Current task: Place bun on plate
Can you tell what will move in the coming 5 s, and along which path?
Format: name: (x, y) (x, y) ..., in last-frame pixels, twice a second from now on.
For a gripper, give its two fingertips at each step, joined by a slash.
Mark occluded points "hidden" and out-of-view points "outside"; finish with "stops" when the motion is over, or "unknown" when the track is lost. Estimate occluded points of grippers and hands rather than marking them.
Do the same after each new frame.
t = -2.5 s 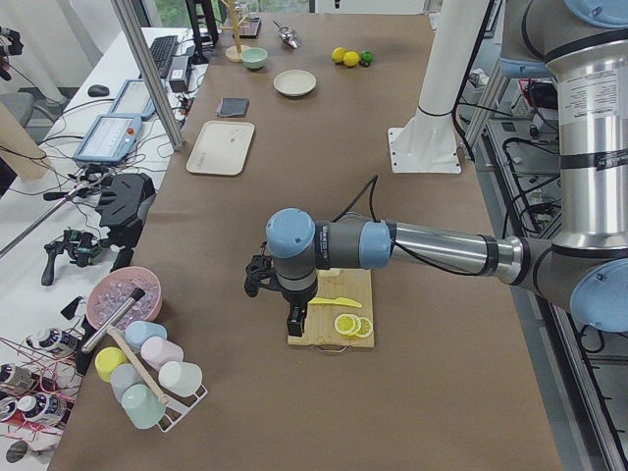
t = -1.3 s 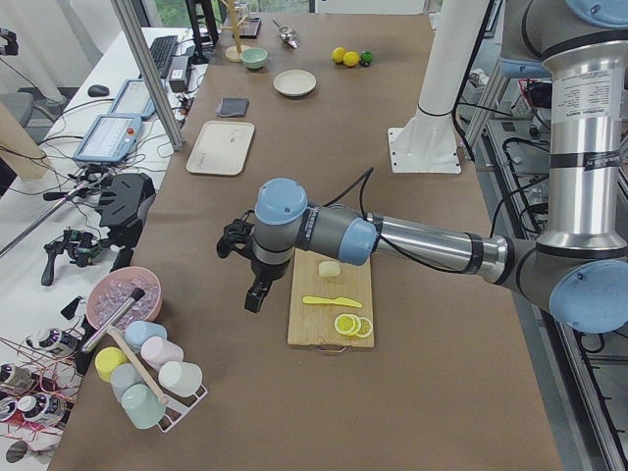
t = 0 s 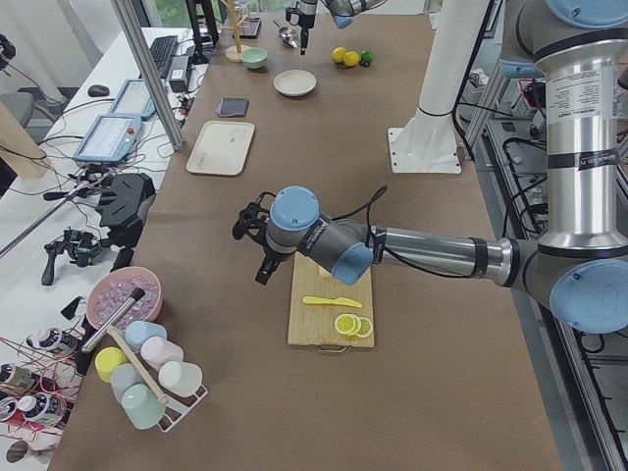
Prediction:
round cream plate: (294, 82) (296, 85) (297, 87) (298, 89) (306, 108) (314, 128) (322, 147) stops
left gripper: (260, 284)/(264, 279) (259, 283)/(263, 278) (259, 282)/(263, 278) (258, 282)/(262, 278) (259, 283)/(263, 279) (261, 285)/(264, 281) (262, 287)/(266, 282) (277, 282)/(279, 276) (292, 279)/(294, 272) (305, 280)/(307, 271) (318, 281)/(320, 270)
right gripper: (302, 55)/(303, 51) (303, 63)/(303, 59) (303, 71)/(303, 68) (303, 79)/(303, 76) (311, 95)/(311, 92) (319, 112)/(320, 108) (327, 128)/(329, 124) (312, 107)/(314, 103) (304, 81)/(305, 77) (305, 57)/(306, 53) (306, 33)/(307, 30)

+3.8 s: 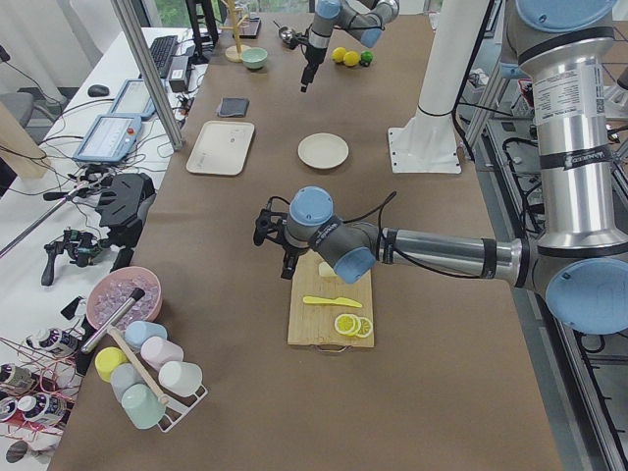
small pale bun: (329, 269) (329, 269) (329, 269) (329, 269) hidden hidden hidden hidden hidden (317, 156) (317, 156)
left gripper: (286, 279)/(287, 273) (299, 280)/(301, 272) (312, 281)/(314, 270) (325, 282)/(327, 269) (322, 248)/(324, 237) (318, 211)/(319, 203) (314, 175)/(315, 168) (316, 164)/(317, 158) (319, 157)/(320, 151) (322, 150)/(323, 145) (316, 147)/(317, 143)
right gripper: (303, 92)/(304, 88) (304, 68)/(305, 65) (305, 44)/(306, 41) (306, 20)/(307, 17) (312, 17)/(313, 14) (319, 15)/(320, 12) (326, 13)/(326, 10) stops

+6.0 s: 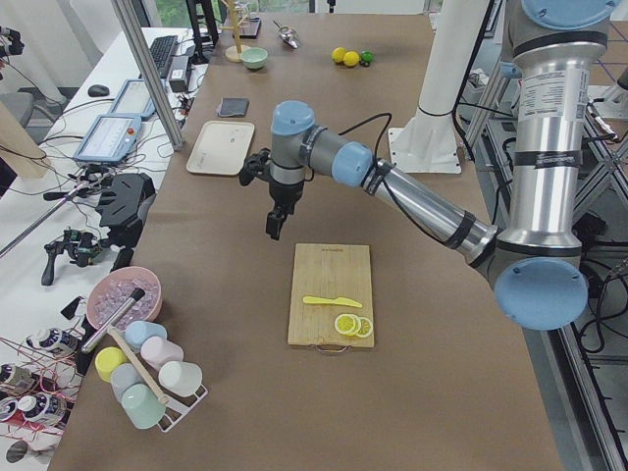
left gripper: (275, 239)/(269, 233) (285, 280)/(281, 273) (295, 320)/(294, 314) (304, 360)/(306, 354) (308, 367)/(310, 361) stops

